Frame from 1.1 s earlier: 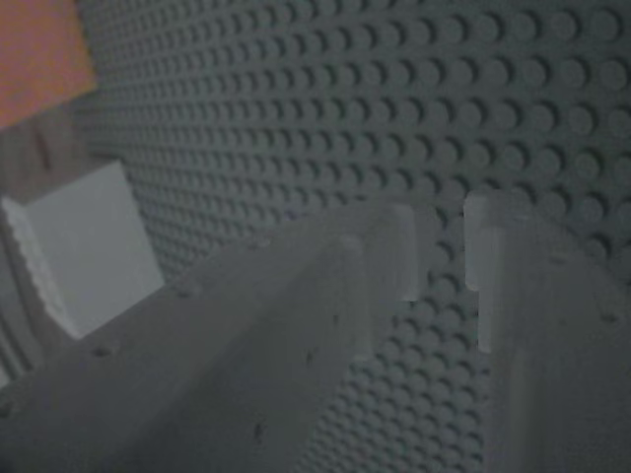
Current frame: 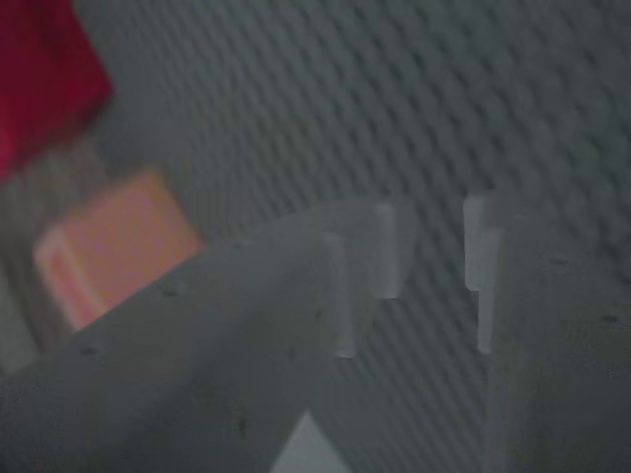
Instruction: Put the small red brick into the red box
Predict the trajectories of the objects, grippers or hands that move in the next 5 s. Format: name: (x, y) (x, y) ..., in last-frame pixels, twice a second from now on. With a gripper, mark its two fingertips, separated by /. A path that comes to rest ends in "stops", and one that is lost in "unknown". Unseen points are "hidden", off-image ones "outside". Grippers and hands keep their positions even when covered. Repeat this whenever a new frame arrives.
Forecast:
small red brick: hidden hidden (326, 120) (333, 181) (354, 212) (379, 235) (399, 254) (400, 255) (400, 255) hidden hidden
robot gripper: (413, 235)/(467, 236) (330, 230)/(467, 236) (246, 225)/(467, 236) (240, 225)/(467, 236) (267, 226)/(468, 236) (301, 229)/(469, 236) (329, 231)/(469, 236) (329, 231)/(469, 236) (329, 232)/(469, 236) (364, 233)/(469, 236) (399, 235)/(468, 236)

